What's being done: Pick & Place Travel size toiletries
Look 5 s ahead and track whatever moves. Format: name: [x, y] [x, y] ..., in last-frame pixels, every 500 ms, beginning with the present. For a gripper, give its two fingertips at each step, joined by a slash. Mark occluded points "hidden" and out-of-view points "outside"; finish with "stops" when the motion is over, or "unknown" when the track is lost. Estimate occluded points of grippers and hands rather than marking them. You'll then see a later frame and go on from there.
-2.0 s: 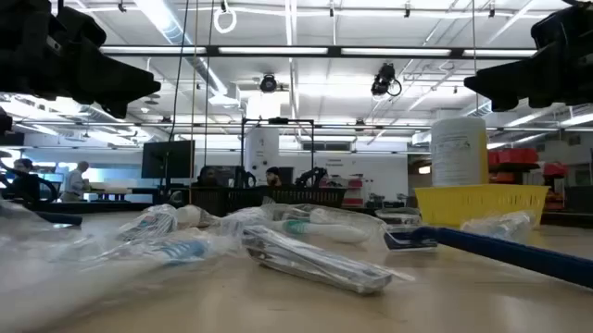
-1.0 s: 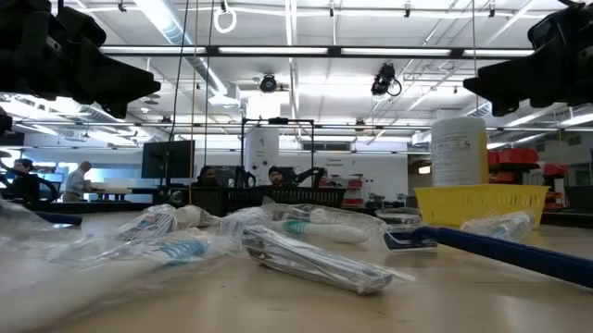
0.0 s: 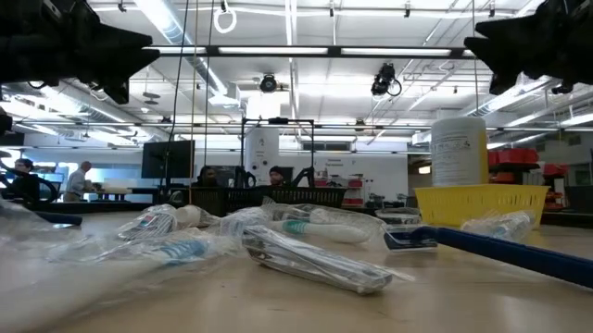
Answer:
blue disposable razor: [48, 218] [48, 218] [48, 218] [48, 218] [48, 218] [48, 218] [48, 218] [44, 218] [48, 219] [108, 196] [202, 156]
robot's left gripper: [160, 56]/[153, 44] [175, 66]/[166, 50] [191, 113]/[185, 106] [202, 129]/[196, 121] [198, 164]/[195, 153] [117, 203]/[117, 196] [46, 216]/[54, 211] [15, 233]/[19, 233] [29, 227]/[31, 227] [134, 176]/[137, 175] [247, 117]/[250, 116]
robot's right gripper: [474, 27]/[463, 41] [431, 20]/[420, 36] [381, 40]/[368, 59] [381, 50]/[368, 68] [382, 58]/[369, 74] [383, 63]/[370, 79] [383, 64]/[370, 80] [383, 64]/[370, 80] [383, 64]/[370, 80] [382, 65]/[370, 80] [379, 57]/[368, 71]

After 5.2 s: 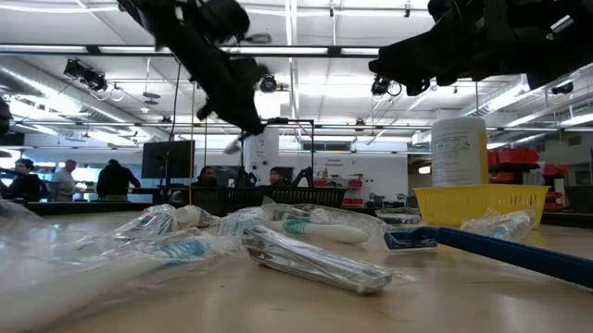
robot's left gripper: [259, 136]/[261, 135] [242, 183]/[244, 183] [240, 192]/[244, 192] [238, 177]/[245, 176] [220, 127]/[227, 122] [192, 106]/[201, 96] [181, 150]/[191, 144] [182, 162]/[195, 157] [198, 165]/[212, 161] [199, 171]/[210, 168] [198, 171]/[214, 167]
robot's right gripper: [377, 55]/[368, 67] [373, 62]/[364, 78] [374, 68]/[365, 84] [376, 71]/[366, 89] [375, 70]/[366, 88] [380, 63]/[368, 84] [371, 58]/[356, 83] [334, 84]/[325, 104] [332, 99]/[324, 117] [332, 103]/[324, 117] [334, 107]/[325, 121]

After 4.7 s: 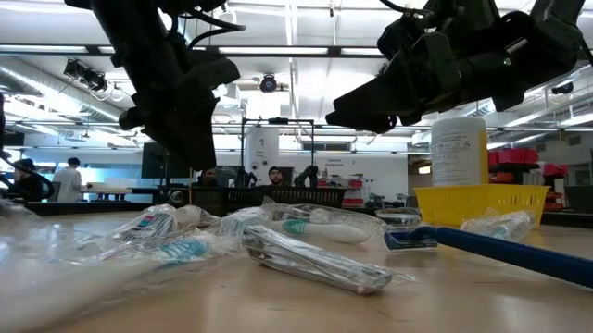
small wrapped toothpaste tube: [196, 217] [196, 217] [196, 217] [196, 217] [200, 217] [199, 217] [201, 217] [201, 217] [245, 190] [302, 150] [288, 175]
robot's left gripper: [202, 169]/[213, 167] [199, 169]/[219, 164] [195, 173]/[217, 168] [199, 201]/[222, 198] [185, 215]/[209, 215] [183, 216]/[202, 219] [181, 220]/[192, 226] [182, 221]/[188, 225] [216, 189]/[222, 191] [286, 157]/[290, 157] [273, 180]/[277, 180]
robot's right gripper: [333, 107]/[325, 120] [334, 107]/[325, 121] [333, 106]/[326, 122] [335, 110]/[328, 129] [337, 115]/[329, 133] [337, 115]/[329, 133] [337, 116]/[329, 133] [337, 116]/[329, 133] [337, 115]/[329, 133] [344, 148]/[339, 159] [341, 151]/[339, 161]

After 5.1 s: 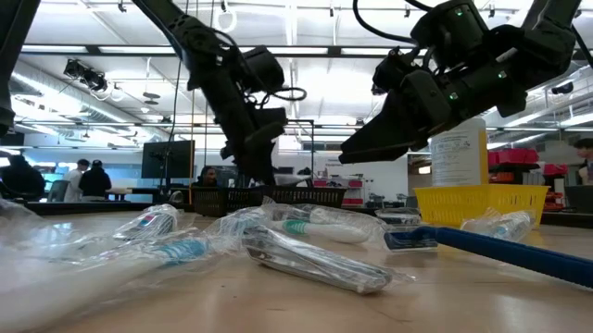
robot's left gripper: [269, 187]/[273, 187] [272, 188]/[275, 187] [269, 190]/[272, 190] [276, 197]/[279, 197] [273, 204]/[279, 205] [269, 166]/[274, 166] [260, 85]/[263, 80] [216, 93]/[214, 89] [209, 109]/[207, 102] [200, 140]/[197, 132] [195, 139]/[194, 133]
robot's right gripper: [341, 151]/[339, 161] [340, 151]/[338, 161] [340, 150]/[339, 161] [340, 149]/[338, 160] [339, 148]/[338, 160] [339, 148]/[338, 160] [338, 144]/[337, 157] [338, 144]/[337, 158] [344, 138]/[339, 155] [346, 135]/[340, 153] [360, 161]/[357, 172]

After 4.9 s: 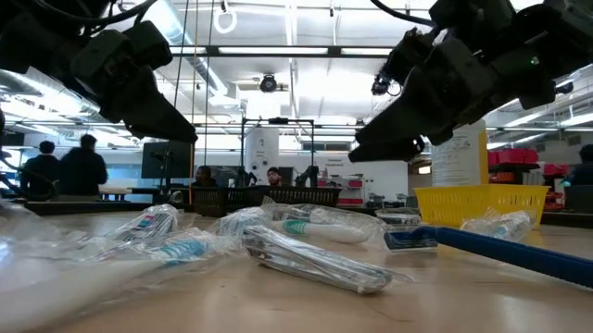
wrapped metal nail clipper: [399, 217] [399, 217] [399, 217] [399, 217] [399, 217] [401, 218] [400, 219] [394, 168] [457, 161] hidden hidden
robot's left gripper: [196, 138]/[194, 132] [148, 182]/[150, 177] [147, 178]/[150, 174] [152, 174]/[154, 170] [156, 170]/[159, 165] [160, 165]/[162, 160] stops
robot's right gripper: [356, 144]/[350, 161] [381, 182]/[383, 197] [397, 185]/[408, 195] [390, 198]/[401, 203] [386, 206]/[401, 210] [386, 228]/[399, 229] [393, 227]/[397, 227] [383, 182]/[386, 183] [467, 154]/[470, 153] [467, 204]/[472, 203] [454, 199]/[466, 198]

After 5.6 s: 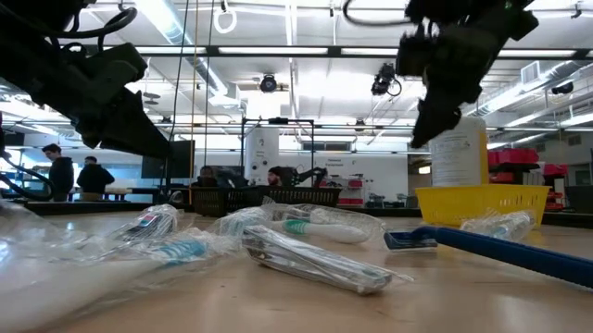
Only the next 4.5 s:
wrapped white and blue toothbrush: [498, 228] [498, 228] [497, 227] [495, 227] [494, 226] [480, 215] [444, 175] [439, 134] [508, 104] [567, 72]
robot's left gripper: [167, 155]/[173, 150] [194, 89]/[193, 82] [197, 84]/[199, 78] [207, 94]/[208, 84] [207, 94]/[208, 85] [207, 94]/[208, 84] [207, 94]/[208, 84] [205, 97]/[205, 88] [205, 97]/[204, 87] [202, 100]/[200, 91]
robot's right gripper: [415, 135]/[412, 147] [413, 109]/[396, 126] [453, 134]/[413, 149] [532, 236]/[465, 232] [527, 250]/[467, 241] [482, 243]/[462, 239] [387, 125]/[388, 129] [385, 91]/[385, 91] [438, 80]/[438, 80] [576, 78]/[576, 78]

